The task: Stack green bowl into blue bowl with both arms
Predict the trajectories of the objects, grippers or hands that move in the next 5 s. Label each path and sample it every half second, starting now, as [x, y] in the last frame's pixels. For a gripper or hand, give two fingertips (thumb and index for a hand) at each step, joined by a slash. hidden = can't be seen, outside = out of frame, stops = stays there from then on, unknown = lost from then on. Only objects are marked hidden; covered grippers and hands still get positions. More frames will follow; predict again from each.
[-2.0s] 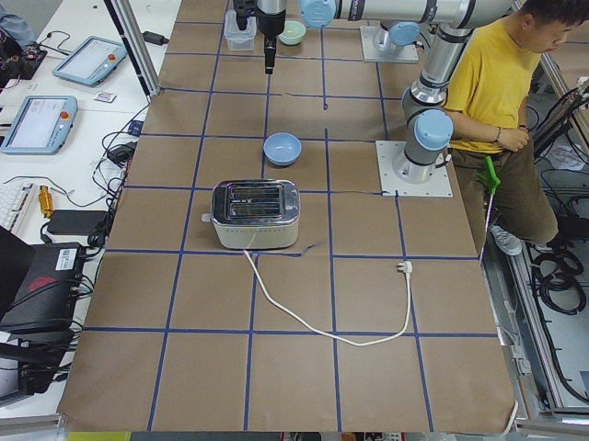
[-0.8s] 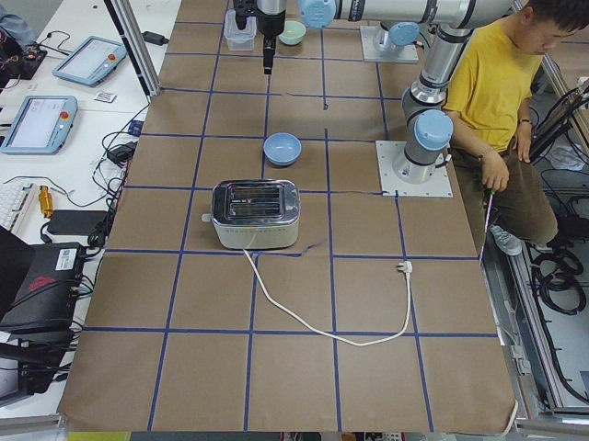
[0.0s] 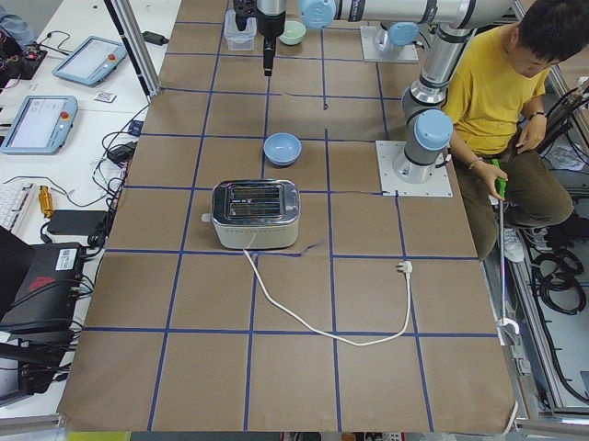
blue bowl: [283, 149] [283, 149] [283, 149] [283, 149] [282, 139] [281, 124] [280, 108] [275, 94] [266, 81] [262, 81] [260, 84]
green-handled reacher tool: [502, 246] [499, 259] [507, 261] [516, 262] [515, 256] [507, 245] [498, 235] [495, 232] [497, 236] [495, 233] [492, 227]
left gripper: [268, 76]/[269, 71] [267, 78]/[268, 72] [271, 109]/[271, 103] [275, 145]/[275, 139] [278, 151]/[278, 145] [279, 138]/[279, 132] [280, 124]/[280, 119] [277, 110]/[277, 105] [270, 95]/[270, 90] [262, 93]/[262, 87] [254, 94]/[254, 87]
right gripper: outside outside outside [289, 6]/[293, 7] [291, 12]/[294, 14] [293, 21]/[297, 24] [296, 30]/[300, 34] [298, 32]/[303, 37] [300, 29]/[306, 31] [299, 26]/[305, 28] [297, 23]/[302, 24]
hand on the left: [507, 179]/[503, 199] [502, 182]/[503, 199] [504, 176]/[505, 191] [508, 169]/[507, 183] [510, 166]/[508, 180] [511, 166]/[508, 181] [513, 166]/[507, 181] [512, 166]/[506, 182] [509, 169]/[504, 183] [510, 167]/[505, 181] [513, 164]/[507, 179]
hand on the right: [517, 145]/[519, 152] [503, 162]/[504, 166] [504, 169]/[504, 174] [506, 174]/[508, 182] [515, 174]/[517, 183] [528, 171]/[531, 179] [540, 169]/[545, 175] [546, 167]/[552, 174] [545, 167]/[551, 174] [541, 166]/[546, 172] [536, 166]/[540, 169]

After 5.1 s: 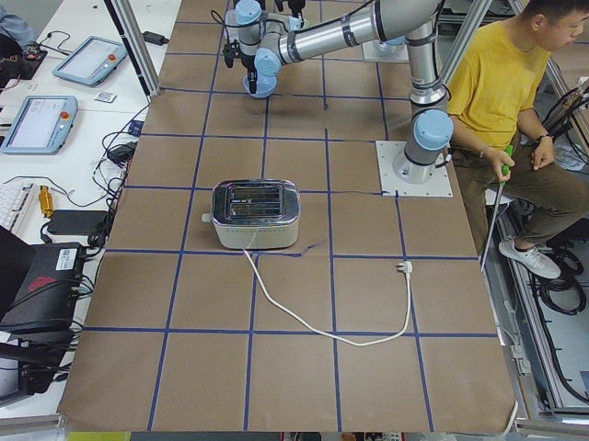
green bowl: hidden hidden hidden [276, 36] [267, 48] [260, 59] [260, 71] [260, 81] stops
green-handled reacher tool: [491, 226] [491, 226] [491, 226] [491, 226] [491, 226] [492, 227] [494, 230] [495, 234] [497, 237] [498, 239] [501, 242]
left gripper: [252, 94]/[252, 87] [258, 90]/[259, 84] [264, 87]/[265, 81] [268, 85]/[269, 79] stops
right gripper: [296, 22]/[302, 24] [287, 25]/[291, 29] [278, 29]/[279, 33] [269, 37]/[269, 43] [260, 52]/[260, 58] [253, 65]/[253, 72] [254, 72]/[253, 79] [254, 78]/[253, 84] outside outside outside

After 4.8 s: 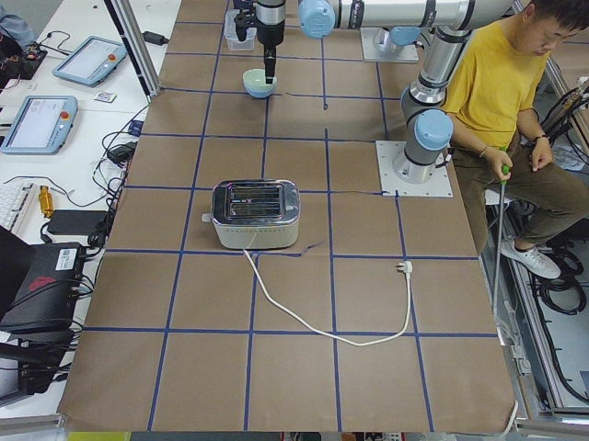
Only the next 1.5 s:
hand on the left: [512, 164]/[507, 178] [514, 163]/[510, 177] [517, 161]/[514, 175] [522, 158]/[519, 173]

